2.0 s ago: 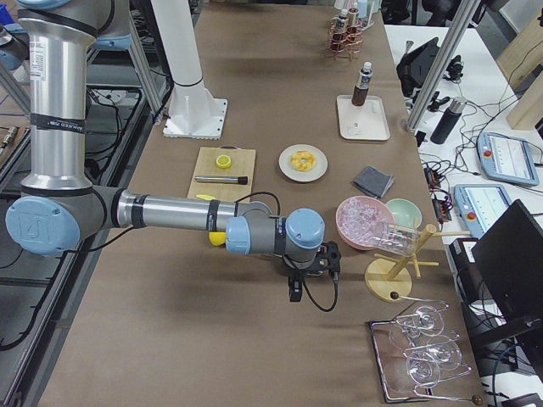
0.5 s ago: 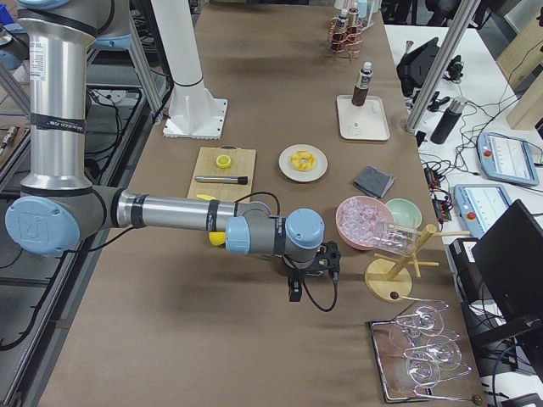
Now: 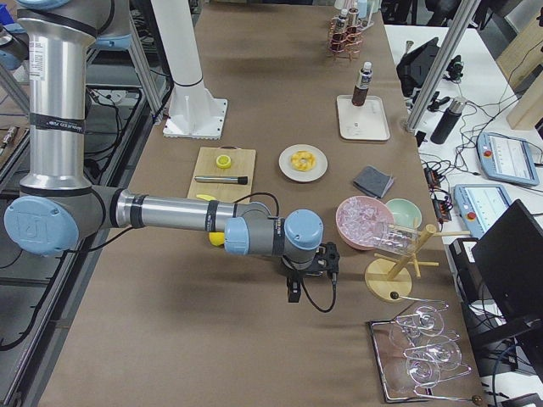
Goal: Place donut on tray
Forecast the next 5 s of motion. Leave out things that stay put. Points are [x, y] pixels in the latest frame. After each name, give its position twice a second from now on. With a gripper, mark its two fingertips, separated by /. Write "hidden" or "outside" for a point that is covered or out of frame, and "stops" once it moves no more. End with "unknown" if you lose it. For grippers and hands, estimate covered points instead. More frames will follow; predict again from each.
black robot gripper: [294, 300]/[294, 294] [295, 300]/[295, 294] [296, 299]/[296, 293] [302, 272]/[302, 266] [308, 241]/[309, 235] [313, 215]/[314, 209] [311, 206]/[312, 201] [309, 198]/[310, 192] [307, 190]/[309, 185] [306, 186]/[308, 181] [306, 183]/[307, 178]

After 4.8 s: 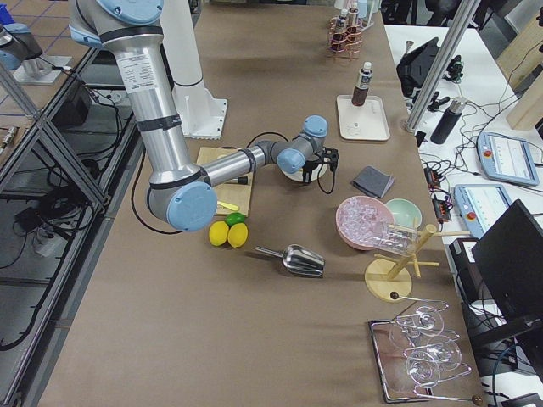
white plate with yellow donut: [303, 163] [305, 162] [323, 147] [342, 130] [359, 114] [360, 116] stops
black robot gripper: [305, 184]/[307, 179] [306, 182]/[308, 177] [316, 166]/[318, 163] [327, 147]/[330, 144] [338, 126]/[341, 123] [337, 127]/[340, 123] [336, 128]/[339, 123] [337, 123]/[341, 119] [332, 143]/[335, 138] [324, 167]/[328, 162] [317, 192]/[320, 186]

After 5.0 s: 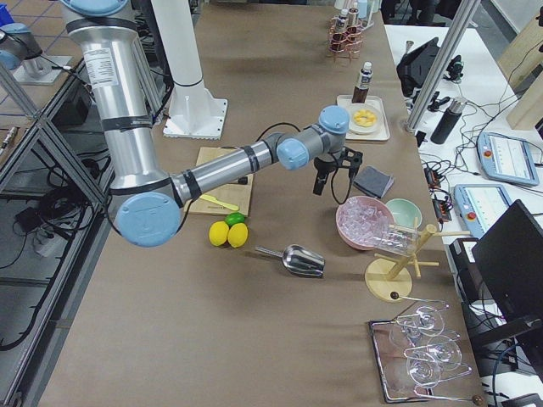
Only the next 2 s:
black robot gripper: [316, 194]/[320, 188] [305, 239]/[307, 233] [293, 283]/[293, 277] [291, 295]/[291, 289] [290, 303]/[290, 296]

